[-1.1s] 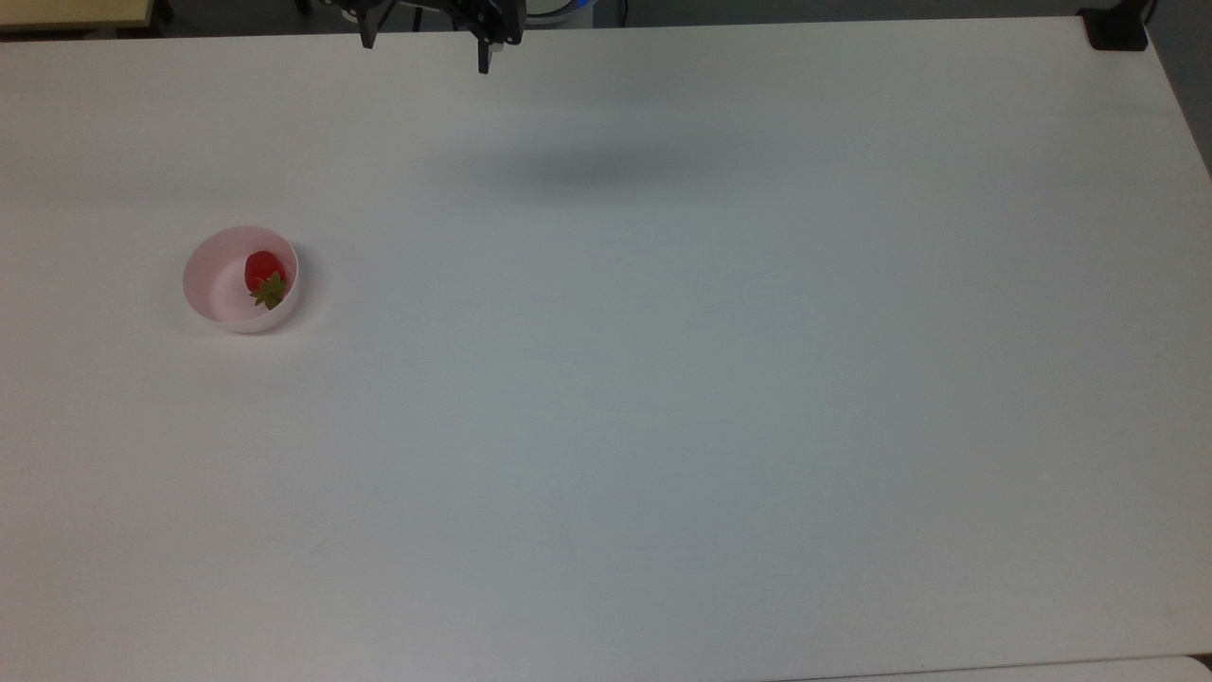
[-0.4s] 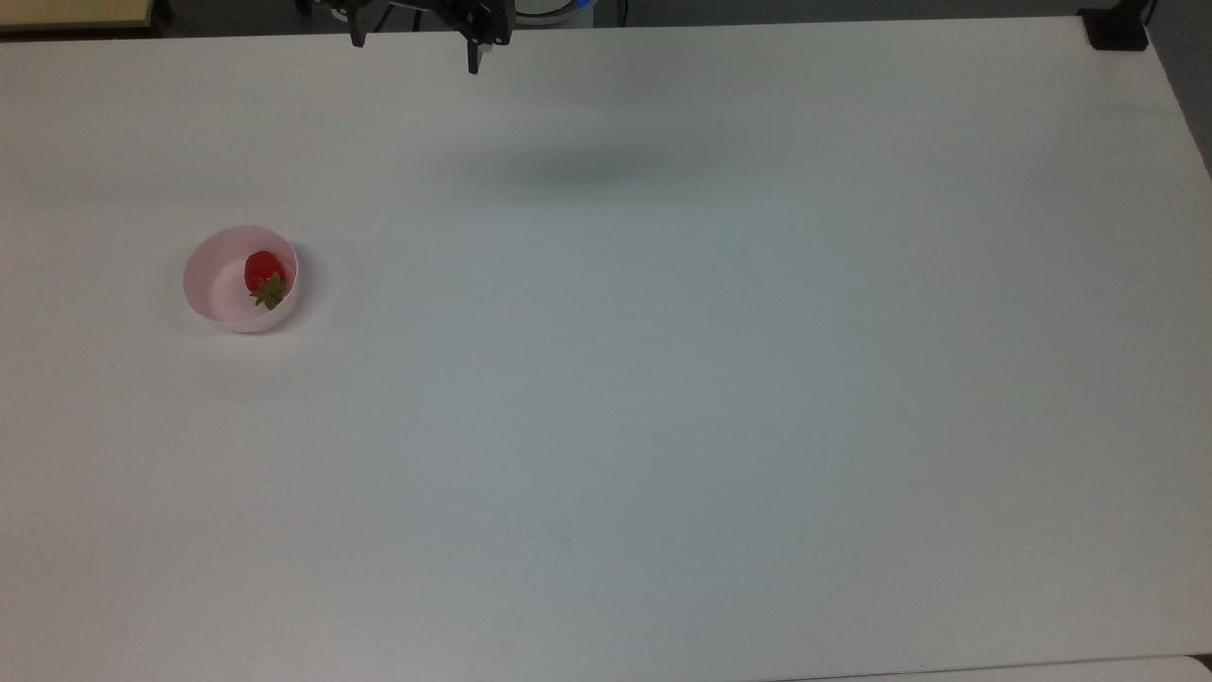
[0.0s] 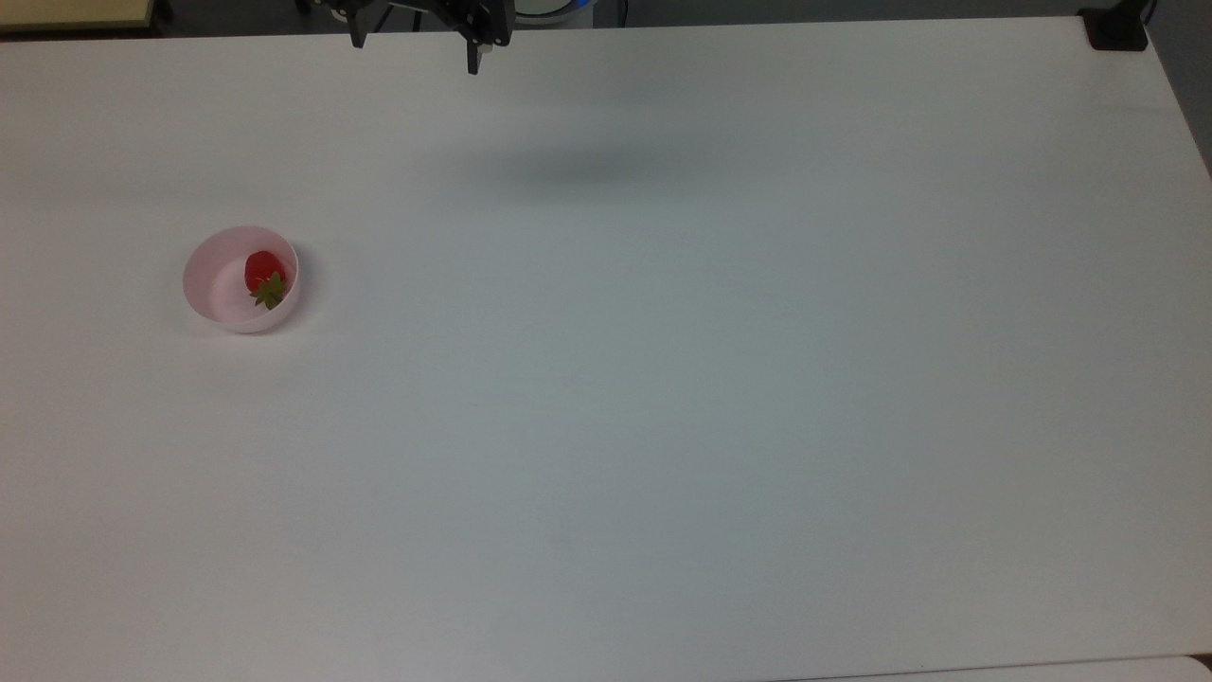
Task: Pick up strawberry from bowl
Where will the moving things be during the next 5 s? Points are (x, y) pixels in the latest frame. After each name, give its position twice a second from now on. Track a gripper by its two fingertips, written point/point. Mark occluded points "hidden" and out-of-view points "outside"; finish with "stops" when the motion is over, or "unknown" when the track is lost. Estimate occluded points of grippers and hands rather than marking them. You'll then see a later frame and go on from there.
red strawberry: (267, 278) (267, 278) (267, 278) (267, 278) (267, 278) (267, 278) (265, 280) (246, 279) (226, 265) (193, 246) (89, 227)
gripper: (363, 32)/(468, 53) (300, 46)/(405, 56) (193, 150)/(290, 154) (192, 248)/(266, 252) (213, 275)/(284, 278) (232, 288)/(299, 289) (236, 293)/(299, 295) (236, 292)/(278, 294) (230, 278)/(274, 280) (176, 245)/(221, 249) (90, 241)/(133, 247)

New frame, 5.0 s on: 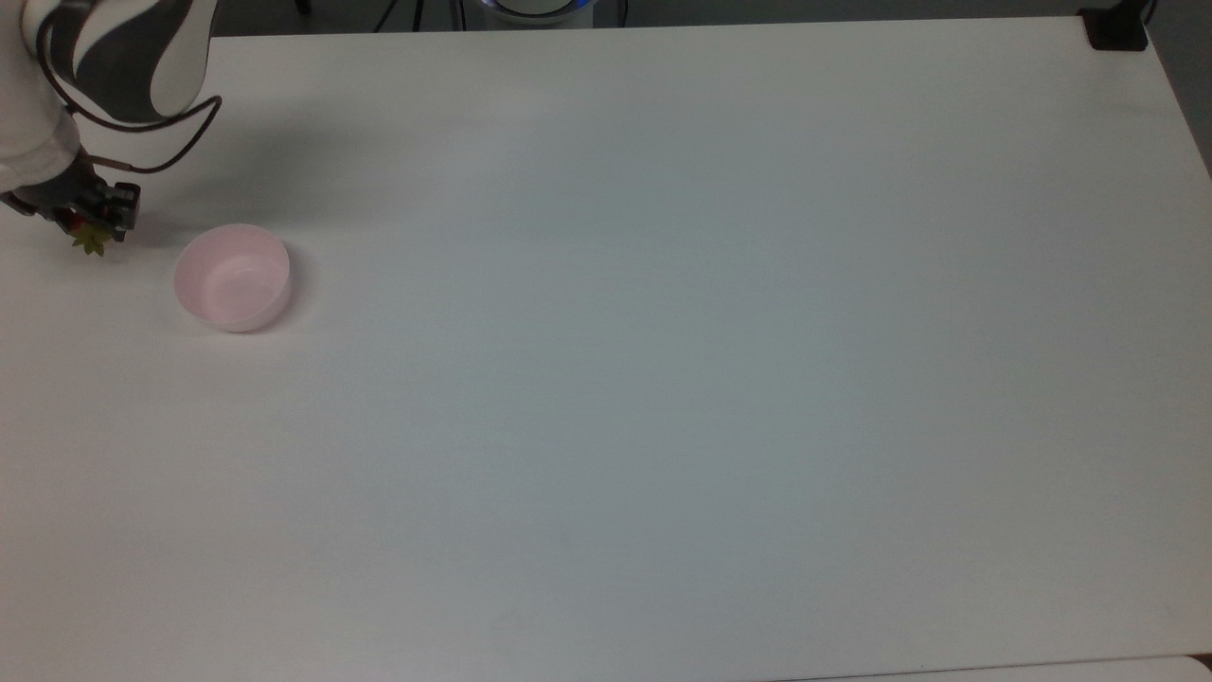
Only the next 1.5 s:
gripper: (90, 241)/(133, 247) (47, 209)/(135, 222) (206, 139)/(307, 154) (330, 37)/(438, 58)

